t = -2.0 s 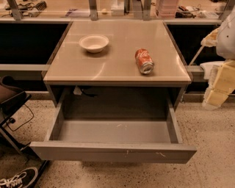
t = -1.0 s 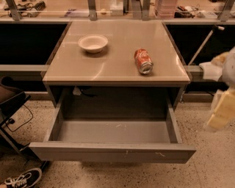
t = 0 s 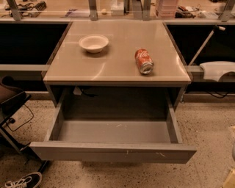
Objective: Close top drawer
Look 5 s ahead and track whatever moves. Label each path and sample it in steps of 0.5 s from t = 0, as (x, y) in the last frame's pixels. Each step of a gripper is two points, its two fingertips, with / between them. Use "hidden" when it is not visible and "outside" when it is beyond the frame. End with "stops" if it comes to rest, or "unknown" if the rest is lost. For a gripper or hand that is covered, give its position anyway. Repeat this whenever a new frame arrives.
gray top drawer: (114, 126) (114, 126) (114, 126) (114, 124) (115, 123) (115, 116) (115, 116) (115, 115) stops
robot gripper with yellow fingers: (231, 128)/(223, 187) (224, 137)/(219, 187) (213, 162)/(211, 187) (197, 158)/(195, 187) (181, 154)/(179, 187) (177, 145)/(175, 187) (178, 145)/(176, 187) (155, 137)/(155, 183) (133, 128)/(134, 177) (118, 123)/(121, 175) (120, 124)/(126, 180)

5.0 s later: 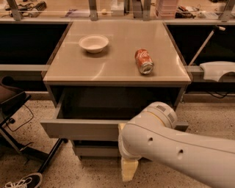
robot gripper with yellow fingers: (120, 124)/(126, 180) (125, 124)/(129, 178) (130, 123)/(132, 176) (136, 120)/(136, 172) (141, 117)/(138, 168) (142, 117)/(139, 170) (139, 118)/(139, 173) (155, 132)/(153, 184) (162, 149)/(160, 187) (156, 146)/(152, 187) (151, 138)/(147, 183)

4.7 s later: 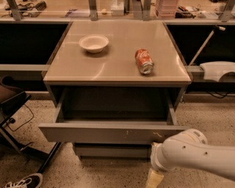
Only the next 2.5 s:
gray top drawer: (115, 115) (115, 111) (115, 106) (115, 103) stops
robot gripper with yellow fingers: (153, 144)/(149, 187) (150, 135)/(146, 180) (147, 127)/(144, 172) (139, 113)/(134, 154) (137, 110)/(131, 150) (135, 109)/(129, 149)

